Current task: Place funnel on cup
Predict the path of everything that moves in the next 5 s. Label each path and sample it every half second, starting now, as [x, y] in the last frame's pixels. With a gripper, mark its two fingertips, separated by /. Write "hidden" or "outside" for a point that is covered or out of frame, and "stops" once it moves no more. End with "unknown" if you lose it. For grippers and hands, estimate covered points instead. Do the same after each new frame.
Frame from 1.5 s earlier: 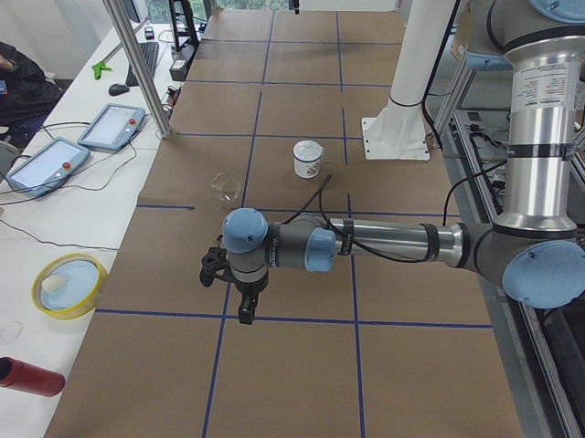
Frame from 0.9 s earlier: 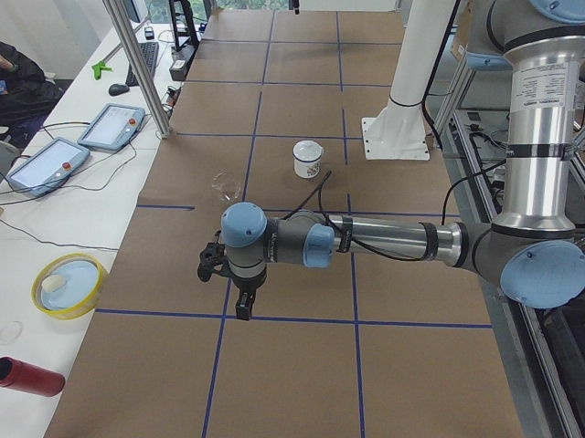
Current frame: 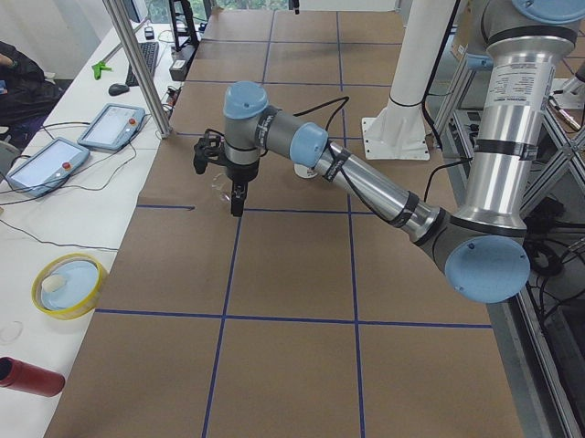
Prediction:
white round lid: hidden hidden hidden [308, 150] [308, 150] [308, 150] [308, 149] [306, 146] [305, 142] [303, 142] [297, 157]
robot's left gripper: [238, 215]/[242, 189] [261, 171]/[264, 148] [271, 154]/[275, 135] [281, 143]/[287, 127] [300, 146]/[301, 129] [305, 149]/[303, 133] [306, 151]/[304, 137] [306, 151]/[305, 139] [306, 147]/[305, 141] [300, 137]/[299, 130] [294, 150]/[295, 143]

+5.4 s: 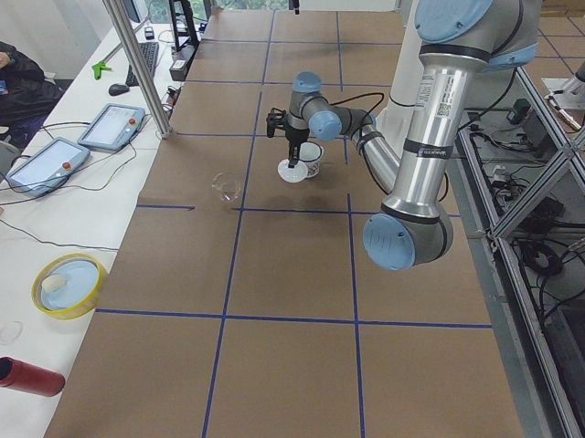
white round lid: [292, 171] [292, 184] [292, 189] [292, 192] stops
clear glass funnel: [226, 188] [226, 188] [226, 188] [226, 188] [226, 188] [226, 188] [226, 188] [225, 188] [224, 189] [222, 174] [229, 155]
robot's left gripper: [292, 168]/[292, 161] [291, 182]/[291, 175] [291, 188]/[291, 182] [290, 191]/[290, 177] [279, 174]/[276, 155] [253, 164]/[242, 145] [231, 175]/[218, 156] [223, 186]/[211, 167] [219, 183]/[212, 172] [212, 166]/[211, 164] [215, 139]/[214, 137]

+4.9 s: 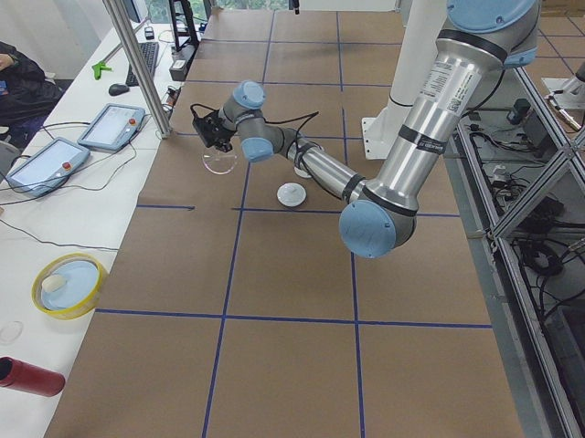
clear glass funnel: [219, 160] [254, 141] [289, 123] [296, 128] [302, 136] [304, 142] [307, 147] stops
robot's left gripper: [211, 146]/[210, 144] [234, 123]/[233, 122] [279, 113]/[279, 112] [295, 125]/[294, 124] [297, 129]/[296, 129] [300, 135]/[300, 134] [303, 141]/[300, 135] [305, 135]/[301, 122] [286, 121]/[283, 105] [255, 137]/[257, 120] [208, 194]/[221, 174]

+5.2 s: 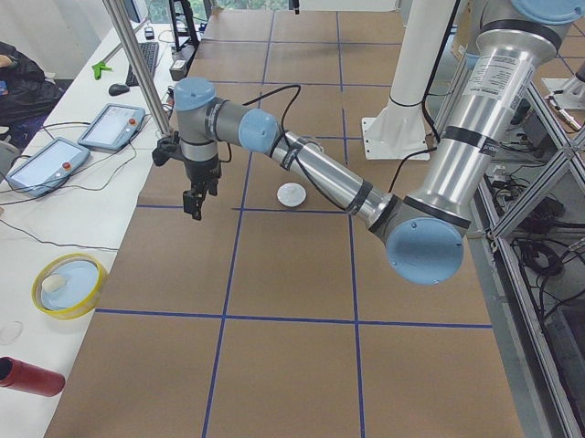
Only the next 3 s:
robot's left gripper: [199, 219]/[214, 197] [214, 279]/[228, 251] [224, 301]/[236, 271] [226, 304]/[237, 273] stops

